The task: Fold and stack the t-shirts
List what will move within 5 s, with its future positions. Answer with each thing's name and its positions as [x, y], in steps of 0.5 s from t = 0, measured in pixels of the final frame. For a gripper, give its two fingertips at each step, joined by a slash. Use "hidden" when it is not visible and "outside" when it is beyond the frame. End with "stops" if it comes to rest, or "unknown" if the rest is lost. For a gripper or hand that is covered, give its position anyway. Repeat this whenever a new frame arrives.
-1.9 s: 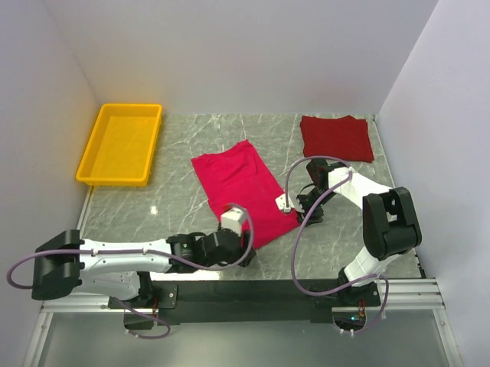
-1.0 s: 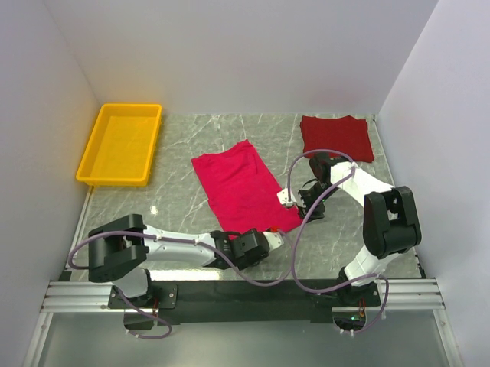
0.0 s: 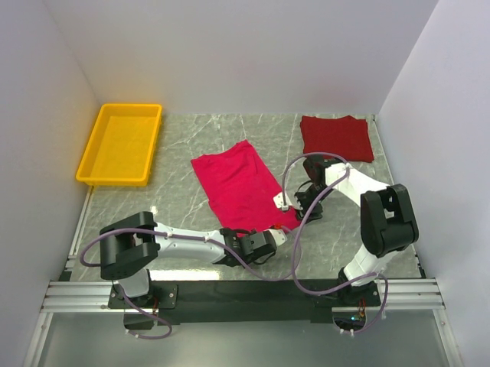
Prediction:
bright pink t-shirt: [244, 192] [244, 192] [244, 193] [245, 195] [249, 199] [255, 203] [254, 201] [252, 197] stops
robot's left gripper: [246, 250]/[246, 251] [245, 250]/[245, 251] [244, 250]/[244, 251] [246, 237]/[247, 237] [245, 239]/[246, 240] [226, 210]/[226, 210] [217, 201]/[218, 201] [213, 189]/[213, 189] [212, 183]/[212, 183] [213, 180]/[214, 180] [198, 161]/[214, 162]
robot's right gripper: [304, 224]/[299, 213] [302, 226]/[298, 217] [298, 219]/[298, 219] [301, 206]/[301, 206] [300, 191]/[300, 191] [287, 183]/[287, 183] [277, 173]/[277, 173] [270, 164]/[270, 164] [267, 164]/[267, 164] [267, 161]/[267, 161] [265, 158]/[274, 152]

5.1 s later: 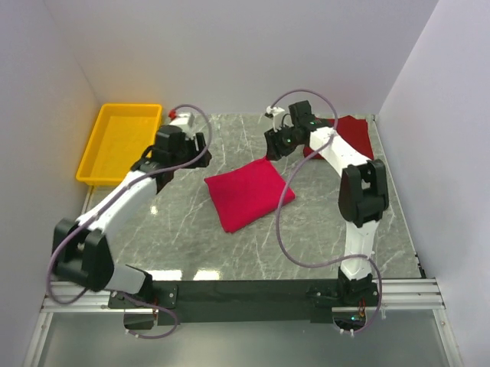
robot's left gripper: [195, 156]/[211, 156] [214, 190]/[224, 186] [219, 184]/[228, 180] [216, 185]/[225, 179] [210, 161]/[221, 157] [226, 203]/[235, 199] [234, 217]/[242, 214] [227, 197]/[240, 194] [206, 205]/[219, 197] [214, 190]/[219, 186] [226, 179]/[226, 179]
robot's right gripper: [267, 159]/[274, 154] [271, 196]/[272, 195] [275, 202]/[275, 202] [276, 203]/[277, 203] [277, 175]/[278, 175] [262, 159]/[263, 160] [266, 161]/[267, 161] [266, 150]/[273, 153] [282, 180]/[292, 176] [287, 187]/[289, 187] [279, 197]/[279, 197]

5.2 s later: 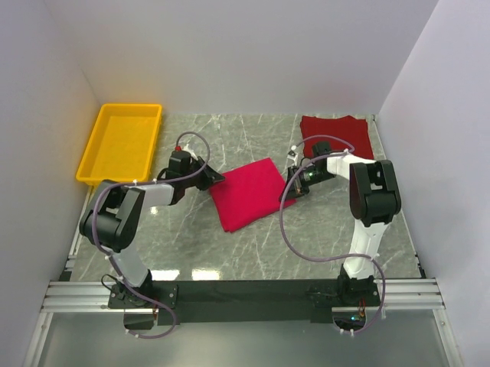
robot's left gripper: [224, 178]/[224, 178] [217, 183]/[217, 183] [212, 179]/[212, 179] [170, 148]/[190, 144] [167, 198]/[184, 191] [171, 207]/[186, 198] stops
robot's right gripper: [279, 200]/[279, 200] [281, 203]/[281, 203] [282, 203]/[282, 204] [287, 181]/[298, 177] [288, 185]/[302, 179] [281, 194]/[295, 194] [272, 193]/[285, 196] [271, 191]/[284, 195] [271, 174]/[285, 176] [266, 175]/[280, 175] [262, 180]/[273, 180]

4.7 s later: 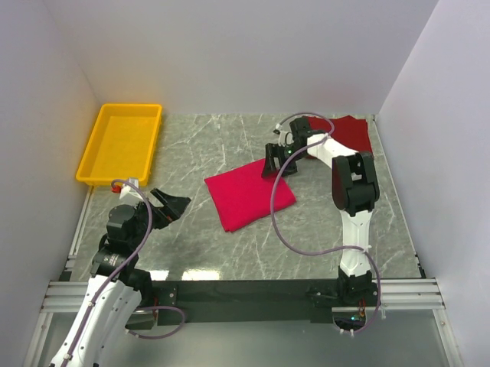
bright pink t-shirt: [250, 194] [248, 196] [247, 198] [260, 185] [275, 169] [287, 150] [299, 134] [309, 129] [316, 124] [322, 124] [325, 127]
robot's right gripper: [262, 178]/[276, 178] [264, 182]/[269, 182] [267, 185]/[267, 185] [279, 169]/[279, 169] [291, 150]/[291, 150] [297, 126]/[297, 126] [307, 118]/[307, 118] [318, 114]/[318, 114] [326, 106]/[326, 106] [332, 107]/[332, 107] [340, 110]/[340, 110]

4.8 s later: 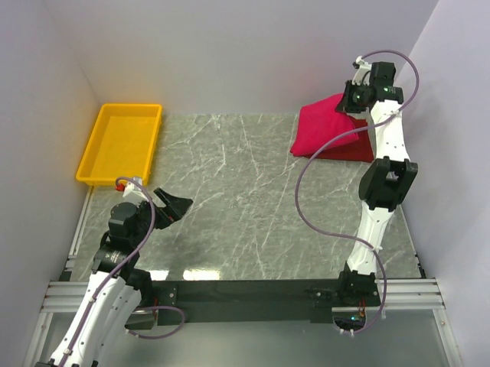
bright pink t-shirt: [324, 126] [327, 128] [330, 130] [334, 128] [336, 127] [338, 128] stops
robot's right gripper: [337, 109]/[337, 109] [345, 113]/[345, 113] [350, 116]/[350, 116] [356, 116]/[356, 116] [360, 115]/[360, 115] [361, 115]/[361, 115] [358, 118]/[358, 118] [358, 114]/[358, 114] [355, 112]/[366, 109] [351, 116]/[369, 111] [326, 123]/[341, 116]

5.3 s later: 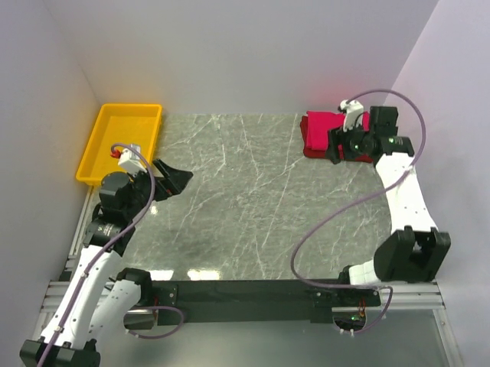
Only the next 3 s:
robot's left gripper: [172, 178]/[191, 173] [174, 176]/[193, 169] [177, 173]/[197, 167] [185, 169]/[204, 164] [176, 159]/[197, 151] [165, 154]/[187, 146] [160, 154]/[183, 147]
robot's right gripper: [325, 155]/[341, 148] [322, 167]/[335, 165] [328, 131]/[338, 131] [324, 129]/[334, 128] [335, 140]/[352, 137] [350, 155]/[377, 156] [362, 158]/[389, 165]

